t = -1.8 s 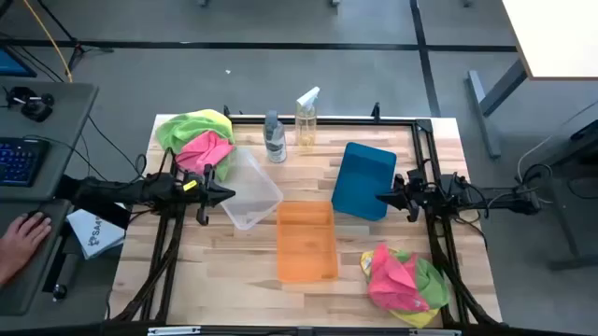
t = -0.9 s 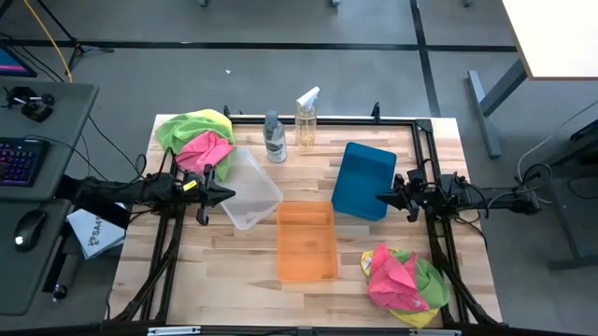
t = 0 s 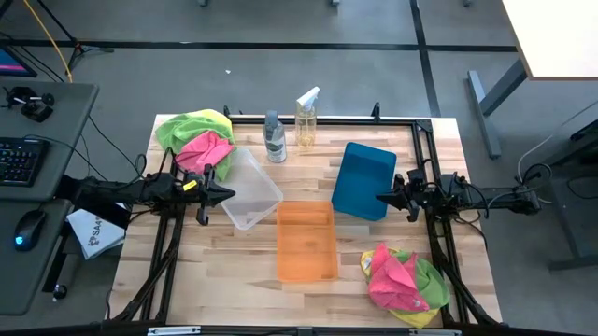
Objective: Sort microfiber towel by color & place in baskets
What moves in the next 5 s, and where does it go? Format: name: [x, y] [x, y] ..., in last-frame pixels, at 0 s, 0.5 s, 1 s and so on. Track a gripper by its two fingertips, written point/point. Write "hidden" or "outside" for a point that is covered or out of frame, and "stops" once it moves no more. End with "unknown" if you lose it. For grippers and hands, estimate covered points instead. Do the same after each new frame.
robot's right gripper: [376, 197]/[376, 197] [376, 197]/[376, 197] [376, 197]/[376, 197] [376, 197]/[376, 197] [376, 197]/[376, 197] [376, 197]/[376, 197] [376, 197]/[376, 197] [376, 197]/[376, 197] [376, 194]/[376, 194] [424, 132]/[424, 132] [385, 233]/[385, 231]

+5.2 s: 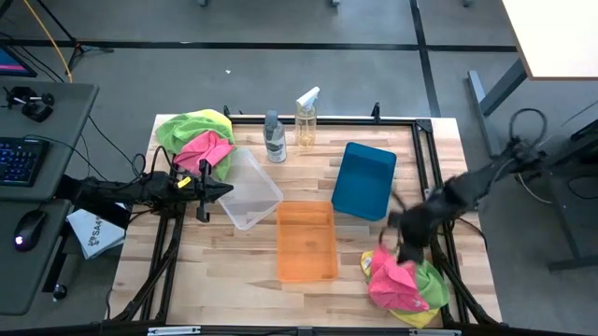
pink microfiber towel: [394, 281] [393, 282] [389, 269] [374, 209] [368, 165] [379, 141] [368, 177] [365, 179] [363, 185] stops
robot's left gripper: [233, 188]/[233, 188] [233, 188]/[233, 188] [233, 188]/[233, 188] [233, 188]/[233, 188] [233, 188]/[233, 188] [233, 188]/[233, 188] [233, 188]/[233, 188] [233, 188]/[233, 188] [233, 188]/[233, 188] [233, 188]/[233, 188] [222, 173]/[222, 173]
robot's right gripper: [399, 266]/[401, 262] [395, 282]/[401, 275] [391, 274]/[391, 274] [379, 162]/[379, 162] [393, 123]/[393, 123] [379, 133]/[379, 133] [381, 179]/[381, 179] [372, 159]/[372, 159] [369, 174]/[375, 170] [357, 166]/[367, 158] [346, 147]/[355, 142]

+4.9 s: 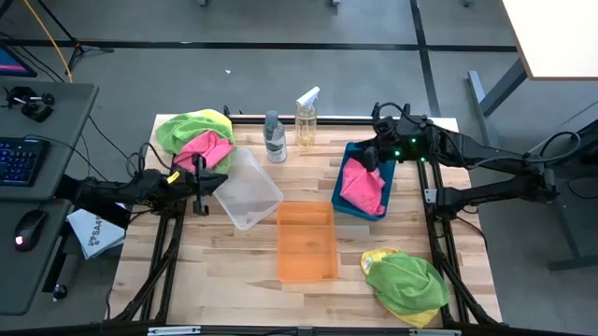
pink microfiber towel: [204, 153] [204, 153] [204, 153] [204, 153] [204, 154] [206, 151] [217, 137] [238, 123] [310, 128] [363, 144] [375, 166]
robot's left gripper: [227, 177]/[227, 177] [212, 134]/[212, 134] [206, 149]/[206, 149] [204, 148]/[212, 152] [208, 153]/[219, 158] [209, 153]/[219, 159] [211, 151]/[211, 151] [222, 118]/[222, 118] [297, 127]/[297, 127] [367, 132]/[367, 132] [381, 170]/[381, 170]
robot's right gripper: [346, 152]/[354, 145] [345, 141]/[355, 139] [340, 150]/[351, 145] [350, 156]/[360, 150] [351, 158]/[361, 151] [351, 158]/[361, 151] [351, 157]/[361, 150] [346, 148]/[355, 140] [357, 138]/[361, 127] [390, 116]/[392, 103] [389, 118]/[392, 106]

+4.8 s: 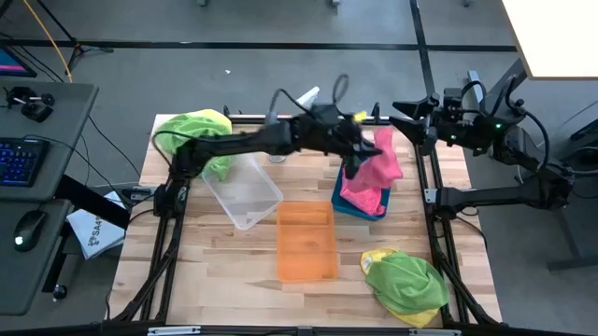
pink microfiber towel: [376, 163] [373, 171] [370, 178] [368, 181] [367, 182] [366, 183] [362, 180] stops
robot's left gripper: [381, 152]/[381, 152] [366, 183]/[366, 184] [338, 161]/[340, 166] [325, 144]/[327, 150] [300, 97]/[301, 104] [270, 87]/[270, 96] [252, 77]/[253, 85] [254, 78]/[256, 86] [254, 82]/[255, 90] stops
robot's right gripper: [389, 118]/[392, 105] [388, 120]/[392, 108] [382, 129]/[388, 117] [402, 183]/[413, 178] [407, 194]/[407, 194] [394, 195]/[394, 195] [375, 179]/[375, 179] [378, 177]/[378, 177] [373, 185]/[373, 185] [359, 189]/[359, 189] [363, 179]/[363, 179]

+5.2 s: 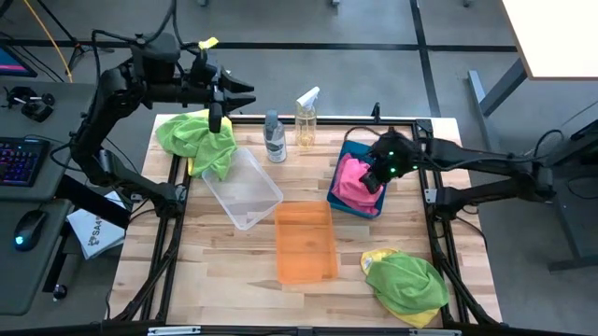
green microfiber towel: [210, 149] [210, 149] [210, 149] [210, 149] [212, 149] [216, 143] [226, 123] [229, 161] [242, 187] [244, 183] [244, 180]
robot's left gripper: [254, 92]/[256, 100] [256, 150]/[259, 153] [216, 142]/[224, 145] [226, 136]/[235, 139] [226, 138]/[235, 141] [226, 141]/[229, 142] [216, 106]/[216, 106] [218, 136]/[218, 136] [236, 174]/[236, 174] [231, 168]/[231, 168] [236, 183]/[236, 183]
robot's right gripper: [359, 181]/[359, 181] [346, 170]/[350, 165] [346, 161]/[352, 156] stops

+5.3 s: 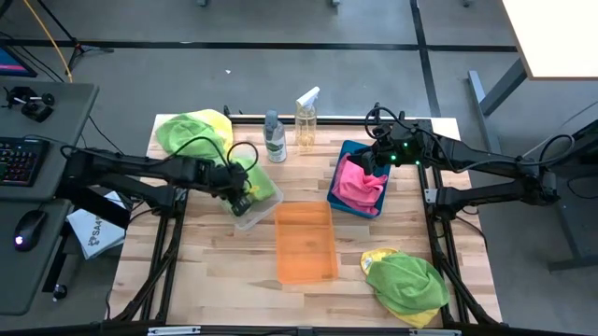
robot's left gripper: [245, 194]/[245, 194] [237, 183]/[240, 189] [205, 141]/[216, 148] [199, 132]/[210, 137] [201, 134]/[212, 138] [230, 140]/[241, 145] [266, 147]/[272, 156] [277, 166]/[278, 175] [255, 204]/[249, 217] [252, 206]/[247, 221] [258, 200]/[254, 213]
robot's right gripper: [347, 158]/[354, 153] [346, 161]/[353, 156] [346, 162]/[353, 157] [346, 162]/[353, 157] [346, 161]/[353, 156] [357, 205]/[361, 199] [395, 255]/[401, 245] [401, 287]/[406, 275] [403, 283]/[412, 272] [403, 272]/[410, 264] [404, 275]/[410, 266]

